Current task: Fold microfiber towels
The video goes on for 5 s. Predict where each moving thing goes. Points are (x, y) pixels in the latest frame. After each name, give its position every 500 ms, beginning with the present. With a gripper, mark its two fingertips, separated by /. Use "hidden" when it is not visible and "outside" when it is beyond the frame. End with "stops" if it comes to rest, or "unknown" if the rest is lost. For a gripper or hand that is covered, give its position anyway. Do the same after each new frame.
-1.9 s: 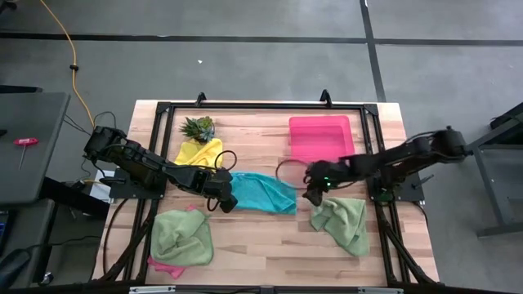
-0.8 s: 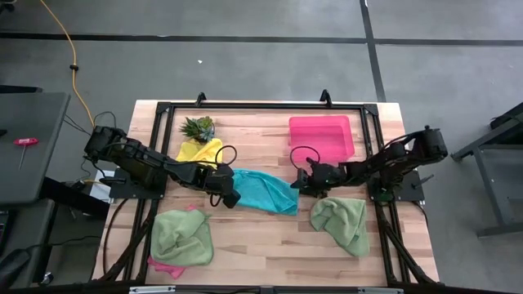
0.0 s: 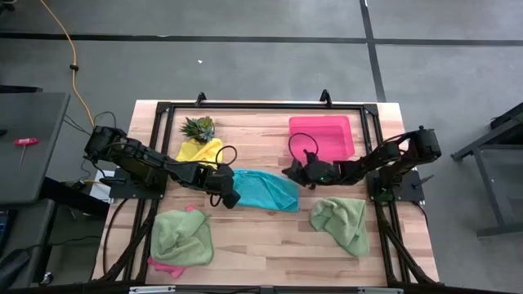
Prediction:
robot's right gripper: (282, 173)/(287, 177) (294, 181)/(302, 185) (288, 185)/(295, 190) (287, 181)/(291, 184) (289, 192)/(289, 192) (289, 184)/(290, 184) (301, 197)/(303, 193) (308, 192)/(314, 183) (299, 187)/(306, 190) (300, 184)/(306, 190) (293, 184)/(299, 191)

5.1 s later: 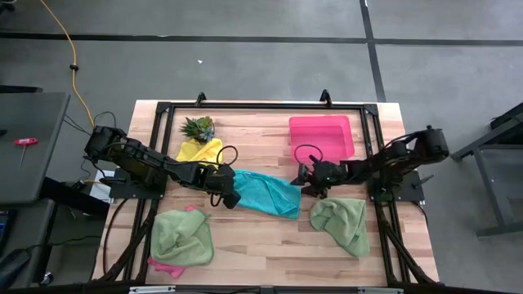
robot's right gripper: (291, 184)/(297, 191) (290, 174)/(296, 179) (298, 172)/(305, 174) (293, 199)/(294, 187) (287, 219)/(282, 207) (285, 213)/(281, 203) (282, 207)/(279, 198) (284, 200)/(284, 200) (296, 190)/(296, 190) stops

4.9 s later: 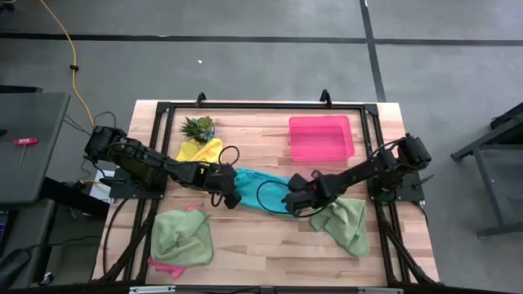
robot's left gripper: (235, 187)/(236, 187) (234, 185)/(236, 187) (227, 178)/(230, 182) (238, 165)/(242, 170) (240, 164)/(245, 169) (238, 164)/(241, 170) (237, 163)/(240, 168) (240, 167)/(241, 174) (240, 178)/(238, 187) (243, 166)/(243, 174) (238, 167)/(238, 175)
robot's right gripper: (297, 192)/(297, 192) (298, 193)/(303, 188) (304, 185)/(312, 175) (305, 185)/(312, 178) (305, 184)/(312, 178) (304, 184)/(311, 178) (304, 184)/(311, 178) (303, 186)/(309, 179) (300, 186)/(305, 175) stops

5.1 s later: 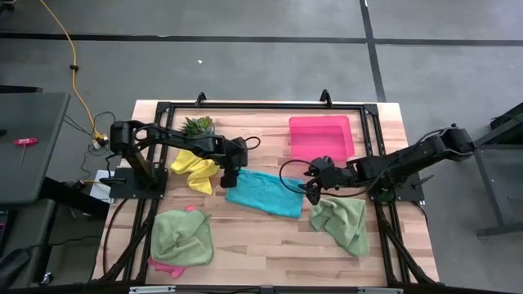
teal microfiber towel: (266, 194) (265, 193) (266, 194) (268, 195) (270, 195) (270, 187) (269, 184) (270, 188) (271, 180) (273, 169) (273, 173)
robot's left gripper: (237, 168)/(237, 175) (237, 172)/(237, 172) (237, 175)/(237, 175) (237, 184)/(237, 184) (237, 185)/(237, 185) (235, 172)/(235, 172) (235, 169)/(235, 169) (236, 178)/(237, 178) (236, 165)/(236, 165) (238, 154)/(238, 154) (237, 163)/(237, 163)
robot's right gripper: (298, 185)/(304, 175) (301, 189)/(308, 179) (300, 188)/(304, 176) (301, 188)/(304, 176) (302, 183)/(303, 181) (303, 177)/(303, 177) (303, 180)/(303, 180) (304, 187)/(304, 187) (305, 173)/(305, 173) (304, 162)/(304, 162) (308, 168)/(308, 168)

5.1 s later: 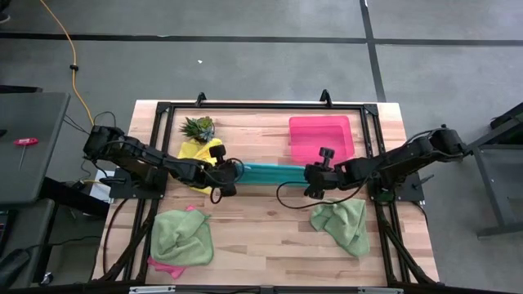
robot's left gripper: (236, 165)/(236, 165) (238, 172)/(238, 172) (237, 177)/(237, 178) (236, 179)/(236, 180) (233, 179)/(232, 186) (237, 173)/(237, 181) (250, 177)/(250, 177) (249, 183)/(249, 183) (249, 185)/(249, 185) (250, 182)/(250, 182) (254, 183)/(254, 183)
robot's right gripper: (308, 169)/(308, 169) (307, 179)/(307, 179) (306, 182)/(306, 182) (305, 184)/(305, 183) (307, 190)/(309, 179) (315, 188)/(318, 177) (302, 180)/(302, 180) (304, 184)/(304, 184) (308, 184)/(308, 184) (319, 179)/(319, 179) (324, 178)/(324, 178)

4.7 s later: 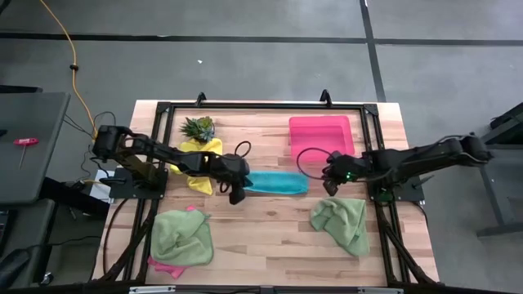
teal microfiber towel: (270, 182) (270, 182) (270, 182) (270, 182) (270, 182) (275, 183) (279, 184) (282, 184) (292, 182) (301, 180) (302, 180)
robot's left gripper: (252, 186)/(252, 186) (251, 175)/(251, 175) (246, 181)/(246, 181) (242, 186)/(242, 186) (238, 184)/(238, 184) (238, 185)/(238, 185) (245, 191)/(245, 191) (252, 190)/(252, 190) (263, 188)/(263, 188) (261, 181)/(261, 181) (260, 182)/(260, 182)
robot's right gripper: (322, 178)/(322, 178) (323, 177)/(324, 177) (309, 178)/(318, 177) (305, 184)/(315, 183) (304, 182)/(314, 182) (302, 180)/(312, 181) (300, 184)/(309, 184) (314, 179)/(314, 179) (327, 175)/(327, 175) (332, 170)/(332, 170) (336, 172)/(336, 172)

